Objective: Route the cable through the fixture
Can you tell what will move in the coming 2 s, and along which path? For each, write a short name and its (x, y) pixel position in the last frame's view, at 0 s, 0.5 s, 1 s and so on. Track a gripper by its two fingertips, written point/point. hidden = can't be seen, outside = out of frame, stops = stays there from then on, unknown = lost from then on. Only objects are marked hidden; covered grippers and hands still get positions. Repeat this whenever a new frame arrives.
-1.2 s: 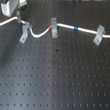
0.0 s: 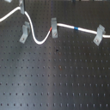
white cable: (49, 33) (51, 30) (53, 25) (52, 26) (51, 27)
robot gripper: (23, 14)/(23, 12) (20, 17)/(21, 15) (17, 18)/(18, 17) (17, 20)/(19, 18) (16, 20)/(18, 19)

